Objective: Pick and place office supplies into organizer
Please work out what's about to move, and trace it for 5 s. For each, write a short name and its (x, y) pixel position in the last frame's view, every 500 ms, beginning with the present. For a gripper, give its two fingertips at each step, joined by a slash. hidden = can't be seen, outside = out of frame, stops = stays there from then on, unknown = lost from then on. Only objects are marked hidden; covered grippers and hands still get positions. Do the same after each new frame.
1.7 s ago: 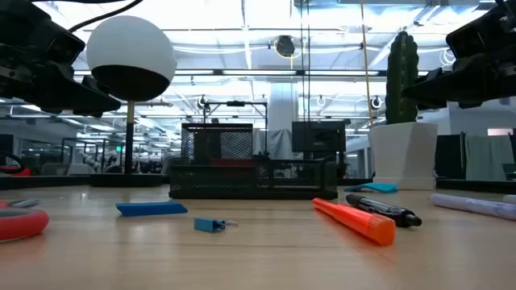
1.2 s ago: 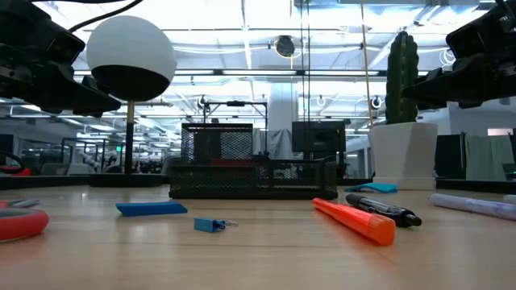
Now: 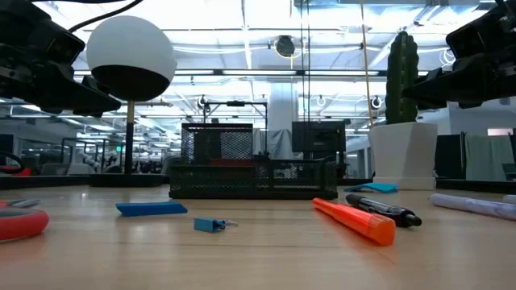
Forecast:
left gripper: (121, 105)/(100, 115) (121, 105)/(100, 115) (121, 105)/(100, 115) (121, 105)/(100, 115) (121, 105)/(100, 115) (121, 105)/(100, 115) (121, 105)/(100, 115) (121, 105)/(100, 115) (134, 85)/(103, 106) (131, 37)/(104, 80) (129, 3)/(109, 45)
right gripper: (419, 107)/(402, 93) (419, 107)/(402, 93) (419, 107)/(402, 93) (419, 107)/(402, 93) (419, 107)/(402, 93) (419, 107)/(402, 93) (419, 99)/(403, 85) (418, 98)/(401, 73) (418, 92)/(399, 58) (423, 68)/(406, 23) (428, 39)/(415, 0)

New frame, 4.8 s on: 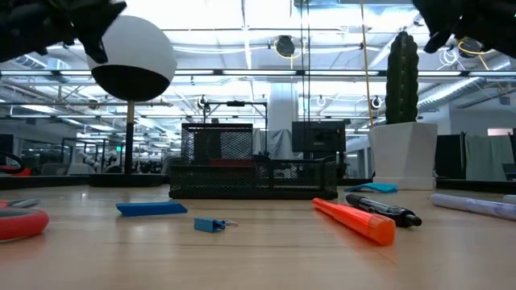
left gripper: (126, 5)/(105, 62) (133, 0)/(115, 19) outside outside outside outside outside outside outside outside outside
right gripper: (427, 51)/(412, 0) (430, 22)/(419, 0) outside outside outside outside outside (448, 44)/(478, 39) (463, 44)/(497, 39) (496, 70)/(514, 65) (514, 121)/(514, 118)

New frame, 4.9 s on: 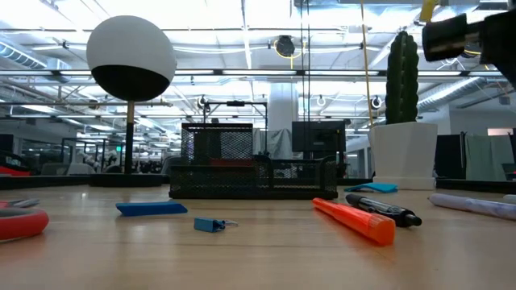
white marker with purple cap: (511, 199) (511, 199) (511, 199) (511, 199) (511, 199) (476, 156) (440, 114) (374, 77) (299, 41) (275, 40) (259, 57)
right gripper: (514, 109)/(514, 105) (514, 168)/(514, 169) (514, 176)/(514, 177) (514, 189)/(514, 192) (514, 203)/(514, 206) (480, 162)/(483, 163) (443, 122)/(450, 121) (374, 78)/(378, 76) (296, 34)/(295, 30) (273, 35)/(271, 31) (257, 50)/(255, 48)

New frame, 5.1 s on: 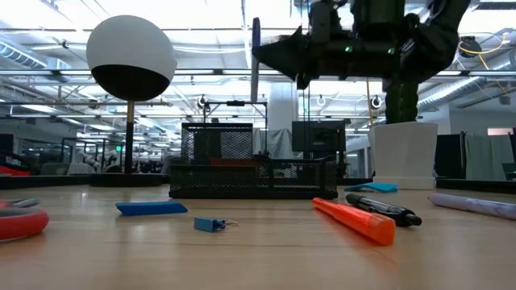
white marker with purple cap: (256, 60) (242, 80) (241, 105) (242, 137) (243, 143) stops
right gripper: (254, 53)/(252, 51) (240, 73)/(238, 72) (238, 78)/(235, 75) (239, 77)/(236, 70) (248, 61)/(246, 54) (277, 48)/(274, 43) (325, 71)/(334, 72) (377, 99)/(399, 105) (421, 113)/(452, 117) (441, 143)/(473, 149) (467, 168)/(501, 173)

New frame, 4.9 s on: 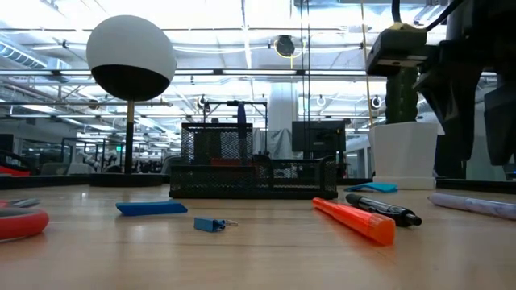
lavender patterned pen: (477, 206) (477, 206) (479, 206) (485, 197) (456, 147) (343, 83) (271, 47) (261, 55) (252, 62) (248, 75) (243, 93)
right gripper: (465, 160)/(498, 165) (476, 201)/(514, 205) (490, 216)/(514, 209) (485, 207)/(499, 200) (431, 153)/(443, 147) (330, 82)/(331, 77) (266, 42)/(261, 38) (258, 49)/(254, 46) (250, 56)/(247, 53) (246, 67)/(243, 65) (248, 71)/(245, 69)

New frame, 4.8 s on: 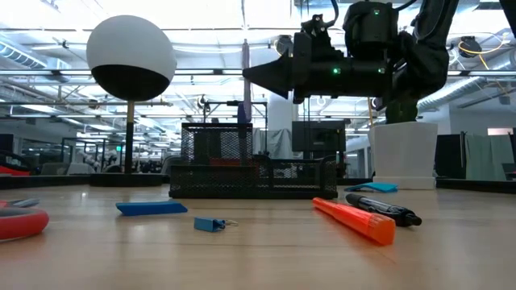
white marker with purple cap: (243, 143) (233, 148) (223, 153) (213, 158) stops
lavender patterned pen: (247, 83) (238, 108) (230, 133) (221, 159) stops
right gripper: (245, 74)/(242, 73) (252, 66)/(249, 63) (258, 57)/(255, 53) (264, 48)/(262, 43) (281, 41)/(277, 35) (290, 40)/(289, 35) (322, 75)/(338, 80) (338, 118)/(363, 126) (351, 163)/(382, 172) (355, 189)/(389, 196) (354, 201)/(388, 204)

